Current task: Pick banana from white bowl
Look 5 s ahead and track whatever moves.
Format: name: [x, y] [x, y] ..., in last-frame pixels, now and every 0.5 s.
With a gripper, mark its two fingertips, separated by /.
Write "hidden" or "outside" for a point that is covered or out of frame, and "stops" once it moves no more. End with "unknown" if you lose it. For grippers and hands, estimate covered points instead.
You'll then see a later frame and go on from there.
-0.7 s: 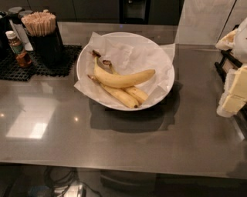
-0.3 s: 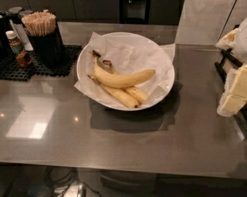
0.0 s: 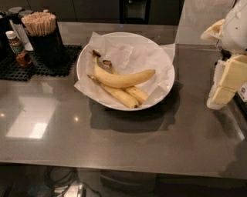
robot gripper: [213, 107]/[201, 37] [187, 95]/[169, 31] [165, 85]/[147, 28] [155, 83]/[141, 34] [149, 82]/[138, 39] [146, 86]/[135, 45] [141, 92]/[130, 52] [135, 87]/[128, 63] [135, 87]/[128, 65] [136, 89]/[128, 63] [136, 89]/[129, 63]

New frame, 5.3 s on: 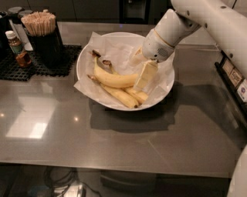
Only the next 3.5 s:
curved yellow banana: [120, 78] [120, 77] [120, 76] [120, 74] [126, 70] [137, 66] [152, 67] [161, 67]
robot gripper: [137, 89]/[130, 64] [136, 90]/[132, 70] [136, 86]/[133, 70] [135, 81]/[133, 66] [141, 77]/[139, 61] [150, 76]/[149, 57] [162, 78]/[162, 58] [170, 80]/[171, 58]

